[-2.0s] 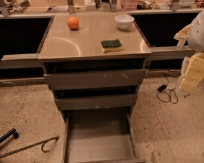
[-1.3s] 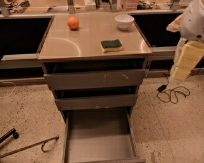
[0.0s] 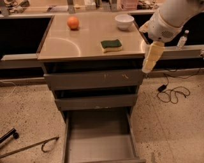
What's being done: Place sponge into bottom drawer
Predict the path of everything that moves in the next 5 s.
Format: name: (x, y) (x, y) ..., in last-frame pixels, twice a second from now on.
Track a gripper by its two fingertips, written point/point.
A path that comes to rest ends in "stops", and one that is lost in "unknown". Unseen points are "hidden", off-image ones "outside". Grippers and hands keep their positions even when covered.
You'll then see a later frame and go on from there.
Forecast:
robot gripper with yellow fingers: (145, 71)/(140, 30) (138, 64)/(135, 27) (133, 62)/(132, 27) (130, 60)/(127, 26) (123, 56)/(118, 25) (117, 54)/(111, 23) (113, 53)/(107, 22) (111, 55)/(105, 26) (109, 57)/(104, 29) (108, 59)/(104, 32) (107, 60)/(104, 35)

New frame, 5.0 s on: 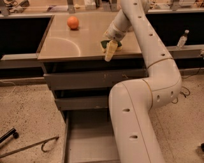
green and yellow sponge: (111, 46) (111, 46) (111, 47) (109, 37) (111, 31) (115, 20) (115, 16) (111, 18) (108, 32) (103, 52) (100, 70)
robot gripper with yellow fingers: (107, 60)/(104, 35) (106, 59)/(103, 39) (104, 56)/(103, 42) (102, 44)/(100, 32) (103, 37)/(102, 25) (106, 26)/(104, 15) (106, 23)/(104, 11) (102, 24)/(99, 13) (98, 38)/(95, 27) (94, 57)/(91, 46) (90, 76)/(88, 65)

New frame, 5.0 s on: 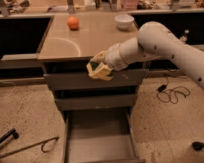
green and yellow sponge: (100, 70) (99, 76) (99, 94) (98, 116) (97, 124) (97, 127) (96, 134) (95, 142) (94, 148) (93, 152) (92, 152)
robot gripper with yellow fingers: (90, 76)/(88, 65) (90, 81)/(88, 71) (91, 98)/(89, 89) (90, 120)/(89, 111) (89, 128)/(88, 119) (89, 130)/(88, 121) (89, 137)/(89, 129) (89, 144)/(89, 136) (88, 149)/(88, 142) (87, 152)/(87, 146) (86, 152)/(87, 146)

